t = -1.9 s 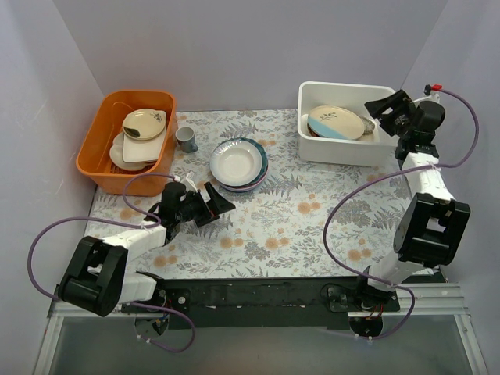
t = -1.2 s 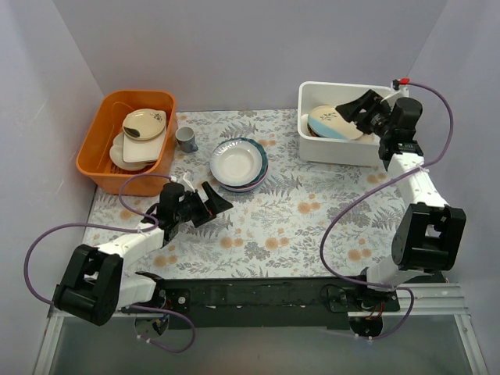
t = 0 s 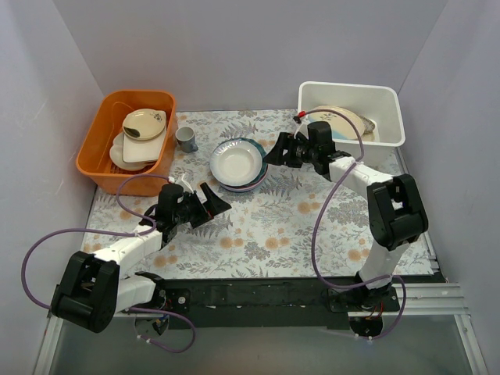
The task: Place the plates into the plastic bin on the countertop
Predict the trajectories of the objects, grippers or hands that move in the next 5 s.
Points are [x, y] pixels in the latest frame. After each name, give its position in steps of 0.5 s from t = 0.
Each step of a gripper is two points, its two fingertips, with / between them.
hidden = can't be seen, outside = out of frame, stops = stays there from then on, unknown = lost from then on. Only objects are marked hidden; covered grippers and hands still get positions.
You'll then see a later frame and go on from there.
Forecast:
white plate: [236, 162] [236, 162] [235, 162] [235, 162] [235, 162] [235, 163] [239, 164] [240, 164] [241, 158] [246, 155] [258, 149]
robot's right gripper: [263, 160]/[276, 162] [256, 166]/[265, 168] [253, 160]/[260, 162] [252, 163]/[252, 164] [252, 163]/[252, 163] [253, 163]/[253, 163] [256, 165]/[256, 165] [257, 164]/[257, 164] [260, 160]/[260, 160] [264, 152]/[264, 152] [278, 147]/[278, 147]

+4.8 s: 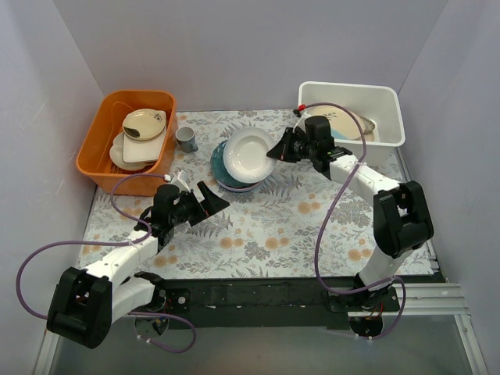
white plate: [250, 155] [269, 139] [287, 136] [300, 130] [313, 123] [333, 117] [336, 113] [337, 109] [335, 112] stops
robot's left gripper: [211, 212]/[228, 203] [211, 213]/[228, 203] [213, 214]/[229, 205] [216, 215]/[232, 206] [214, 218]/[230, 209] [214, 219]/[230, 210] [214, 220]/[230, 210] [214, 221]/[230, 211] stops
robot's right gripper: [269, 154]/[269, 154] [289, 140]/[289, 140] [306, 138]/[306, 138] [318, 135]/[318, 135] [332, 129]/[332, 129] [352, 125]/[352, 125] [354, 119]/[354, 119] [354, 116]/[354, 116] [353, 116]/[353, 116] [350, 121]/[350, 121] [348, 124]/[351, 128]

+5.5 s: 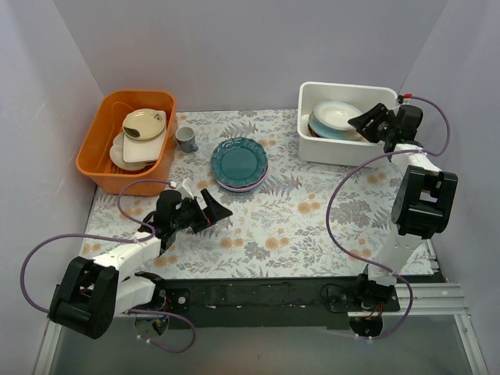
teal scalloped plate: [239, 162] [239, 162] [239, 162] [239, 162] [239, 162] [242, 161] [245, 165] [245, 185] [242, 192] [238, 192] [234, 192]
pink plate: [241, 166] [241, 166] [241, 166] [241, 166] [241, 166] [244, 165] [248, 169] [248, 189] [246, 197] [244, 197] [241, 197]
light blue plate: [241, 168] [241, 168] [241, 168] [241, 168] [241, 168] [243, 167] [248, 170] [248, 191] [246, 198] [244, 198] [241, 198]
robot's left gripper: [215, 221]/[231, 212] [214, 220]/[230, 211] [211, 220]/[228, 209] [209, 210]/[226, 199] [212, 193]/[227, 184] [215, 181]/[228, 174] [223, 177]/[225, 175] [221, 194]/[224, 193] [219, 201]/[222, 199] [216, 202]/[219, 201] [214, 203]/[217, 201]
robot's right gripper: [350, 121]/[358, 129] [356, 103]/[369, 111] [331, 116]/[344, 121] [289, 149]/[302, 151] [283, 179]/[296, 180] [284, 187]/[297, 188] [284, 188]/[296, 189] [276, 192]/[287, 194] [263, 199]/[273, 200] [256, 198]/[269, 199] [251, 193]/[265, 195]

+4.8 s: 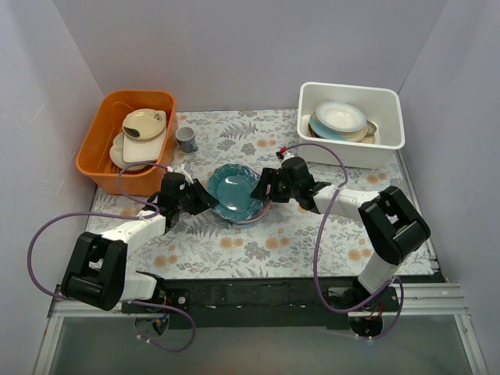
robot's left gripper: [215, 203]/[218, 201] [213, 206]/[216, 204] [211, 206]/[214, 204] [210, 206]/[213, 204] [210, 206]/[213, 203] [210, 205]/[213, 203] [211, 208]/[215, 206] [215, 210]/[218, 208] [211, 209]/[215, 207] [211, 208]/[215, 205] [207, 212]/[223, 204]
robot's right gripper: [252, 195]/[267, 196] [249, 189]/[261, 193] [250, 186]/[256, 189] [250, 185]/[254, 187] [247, 191]/[251, 192] [248, 193]/[252, 194] [253, 200]/[255, 200] [250, 207]/[259, 206] [254, 202]/[254, 202] [255, 201]/[255, 201] [249, 199]/[249, 199]

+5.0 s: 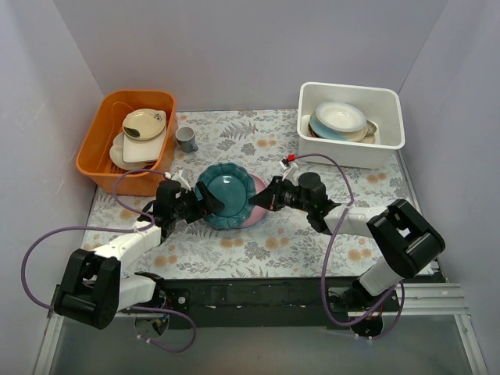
teal scalloped plate: [226, 195] [224, 198] [238, 201] [253, 202] [260, 194] [265, 169] [285, 133] [306, 122] [314, 118] [326, 114] [341, 113]
robot's left gripper: [207, 212]/[223, 204] [204, 208]/[223, 200] [201, 204]/[221, 197] [204, 200]/[223, 193] [205, 200]/[224, 193] [203, 201]/[222, 194] [208, 206]/[226, 198] [208, 207]/[226, 200] [210, 207]/[227, 200] [209, 210]/[226, 203] [209, 211]/[226, 204]
robot's right gripper: [249, 199]/[249, 199] [250, 201]/[250, 201] [262, 201]/[262, 201] [279, 200]/[279, 200] [286, 197]/[286, 197] [289, 165]/[289, 165] [313, 129]/[313, 129] [332, 123]/[332, 123] [341, 120]/[341, 120] [352, 117]/[352, 117] [367, 117]/[367, 117]

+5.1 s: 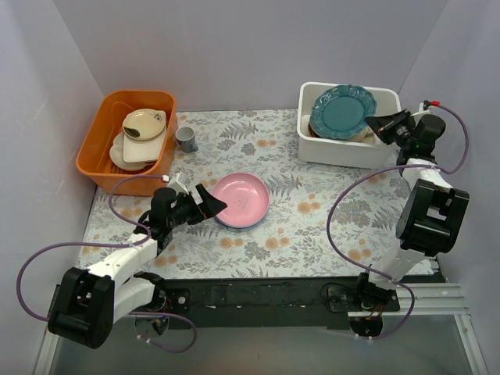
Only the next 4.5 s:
pink plate: [241, 200] [241, 200] [241, 200] [241, 200] [241, 200] [241, 200] [241, 208] [241, 213] stops
light blue plate: [241, 202] [241, 202] [241, 202] [241, 202] [241, 202] [241, 203] [241, 210] [241, 215] stops
robot's left gripper: [209, 211]/[226, 204] [208, 212]/[226, 205] [207, 214]/[225, 207] [206, 213]/[224, 205] [206, 214]/[224, 206] [213, 216]/[224, 211] [217, 220]/[218, 219] stops
robot's right gripper: [367, 118]/[367, 118] [368, 124]/[368, 124] [370, 125]/[372, 131] [372, 121]/[378, 132] [359, 119]/[366, 128] [306, 166]/[315, 170] [279, 202]/[289, 204] [273, 201]/[283, 202] [263, 204]/[272, 204] [255, 209]/[263, 209]

